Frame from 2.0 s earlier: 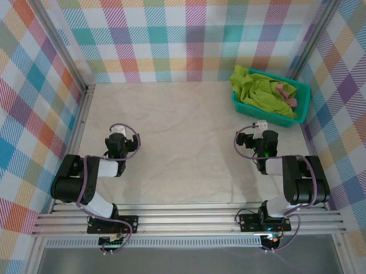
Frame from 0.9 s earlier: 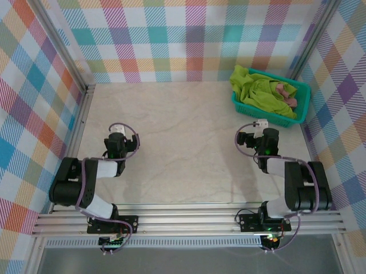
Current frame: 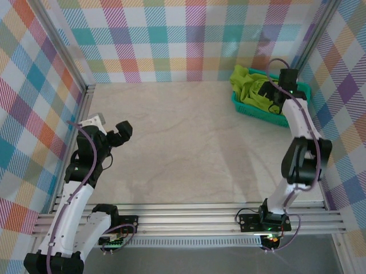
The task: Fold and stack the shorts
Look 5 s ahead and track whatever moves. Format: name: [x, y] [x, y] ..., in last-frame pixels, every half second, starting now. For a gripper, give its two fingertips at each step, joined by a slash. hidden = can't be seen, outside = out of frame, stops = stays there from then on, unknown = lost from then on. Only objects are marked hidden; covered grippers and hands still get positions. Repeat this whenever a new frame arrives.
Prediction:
lime green shorts: [261, 93] [261, 93] [258, 97] [255, 100] [253, 103] [252, 110] [251, 110] [249, 106] [237, 102] [207, 104] [170, 106]
pink shorts: hidden hidden hidden hidden hidden hidden [273, 105] [273, 105] hidden [235, 134] [189, 153]
teal plastic basket: [271, 98] [271, 98] [270, 100] [268, 102] [268, 102] [268, 102] [268, 102] [268, 102] [264, 103] [254, 105] [244, 108]
robot's left gripper: [108, 131]/[126, 123] [113, 136]/[131, 128] [114, 135]/[131, 128] [115, 135]/[132, 128] [117, 136]/[133, 128] [119, 137]/[135, 129] [120, 137]/[136, 129] [120, 137]/[136, 129] [120, 136]/[136, 128] [121, 136]/[137, 128] [125, 133]/[140, 125]
robot's right gripper: [265, 91]/[282, 100] [263, 99]/[269, 103] [265, 94]/[265, 94] [262, 81]/[262, 81] [265, 63]/[271, 67] [241, 82]/[257, 87] [233, 98]/[240, 98] [243, 82]/[244, 82] [247, 62]/[248, 62] [198, 57]/[199, 57] [184, 69]/[185, 69]

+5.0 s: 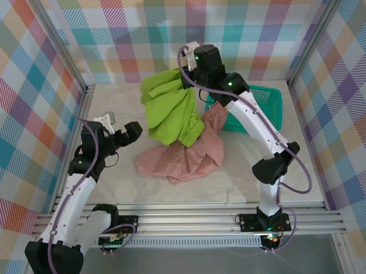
lime green shorts: [170, 106] [166, 116] [153, 127] stops
pink shorts: [189, 153] [189, 153] [189, 153] [188, 152] [212, 109] [229, 86] [232, 94] [234, 102] [235, 100] [242, 98] [252, 95]
teal plastic basket: [244, 108] [244, 107] [244, 108] [244, 107] [244, 108] [244, 109] [244, 109] [244, 108] [244, 108] [249, 106] [260, 104]
robot's left gripper: [125, 132]/[140, 125] [131, 116]/[144, 111] [130, 120]/[144, 113] [131, 121]/[145, 114] [131, 122]/[145, 115] [131, 122]/[145, 115] [131, 124]/[145, 117] stops
robot's right gripper: [184, 69]/[185, 69] [159, 81]/[168, 78] [200, 104]/[221, 101] [203, 140]/[216, 138] [213, 90]/[213, 90] [253, 23]/[254, 23] [236, 84]/[237, 84] [228, 94]/[247, 101] [201, 99]/[220, 99] [209, 109]/[220, 108] [226, 108]/[231, 106]

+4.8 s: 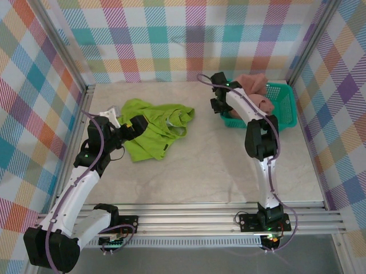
lime green shorts: [151, 127] [151, 127] [151, 127] [151, 127] [151, 127] [152, 124] [158, 111] [160, 107] [149, 106] [140, 111] [152, 134]
pink shorts: [250, 96] [254, 94] [257, 92] stops
teal plastic basket: [258, 105] [263, 102] [268, 99] [271, 98] stops
robot's left gripper: [132, 126]/[146, 119] [131, 127]/[145, 119] [131, 133]/[146, 123] [123, 151]/[135, 137] [128, 155]/[137, 145] [133, 152]/[136, 149] [121, 120]/[121, 120] [106, 105]/[106, 104] [85, 72]/[85, 72] [61, 68]/[61, 68] [112, 96]/[124, 88]
robot's right gripper: [219, 110]/[225, 108] [232, 106]/[238, 104] [213, 95]/[227, 90] [176, 135]/[189, 126] [172, 137]/[185, 126] [174, 135]/[181, 129] [188, 107]/[189, 107] [196, 89]/[197, 89] [195, 92]/[195, 92] [201, 108]/[202, 108] [195, 100]/[205, 109]

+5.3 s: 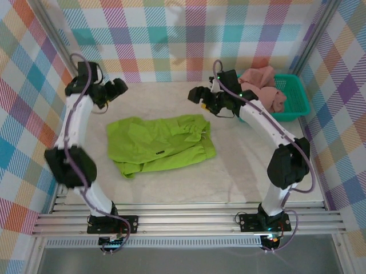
lime green shorts: [159, 144] [159, 144] [159, 144] [159, 144] [159, 144] [159, 144] [158, 138] [154, 124] [147, 120] [152, 128] [167, 131]
robot's left gripper: [110, 100]/[124, 89] [108, 154]/[121, 143] [113, 157]/[119, 152] [116, 154]/[116, 154] [117, 152]/[117, 152] [118, 152]/[119, 152] [109, 124]/[109, 124] [73, 80]/[73, 80] [37, 59]/[37, 59] [83, 50]/[83, 50] [114, 83]/[128, 71]
robot's right gripper: [189, 99]/[201, 106] [196, 123]/[209, 126] [198, 127]/[210, 129] [198, 124]/[210, 124] [196, 119]/[206, 116] [199, 122]/[200, 121] [203, 104]/[203, 104] [216, 87]/[216, 87] [226, 83]/[226, 83] [217, 82]/[217, 82] [212, 86]/[226, 95]

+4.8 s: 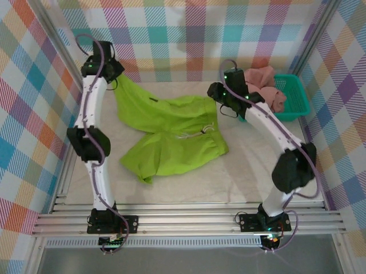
robot's left gripper: [112, 72]/[115, 70] [111, 100]/[127, 86] [122, 151]/[137, 139] [130, 170]/[143, 161] [139, 162]/[139, 161] [112, 141]/[123, 132] [125, 166]/[138, 158] [135, 178]/[143, 173] [141, 172]/[141, 172] [119, 154]/[119, 154] [111, 169]/[122, 160]
robot's right gripper: [212, 90]/[219, 94] [188, 91]/[204, 97] [181, 122]/[197, 125] [183, 128]/[199, 132] [186, 135]/[202, 138] [196, 138]/[213, 143] [184, 131]/[200, 136] [183, 129]/[199, 133] [185, 132]/[201, 136] [189, 137]/[205, 142] [190, 139]/[206, 144]

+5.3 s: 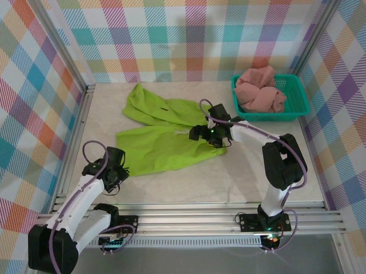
lime green shorts: [168, 134] [168, 134] [167, 134] [167, 135] [167, 134] [167, 134] [167, 134] [167, 134] [167, 131] [164, 119] [157, 110]
robot's left gripper: [112, 184]/[121, 176] [116, 180]/[125, 173] [117, 180]/[125, 173] [119, 176]/[121, 175] [123, 169]/[124, 169] [125, 167]/[125, 167] [126, 168]/[126, 168] [126, 168]/[126, 168] [123, 157]/[123, 157] [104, 119]/[104, 119] [82, 77]/[82, 77]
robot's right gripper: [192, 138]/[208, 143] [196, 137]/[212, 143] [197, 139]/[213, 144] [198, 139]/[214, 145] [214, 140]/[227, 147] [215, 146]/[223, 153] [217, 148]/[225, 154] [218, 152]/[220, 153] [219, 142]/[219, 143] [219, 115]/[219, 115] [223, 80]/[224, 80]

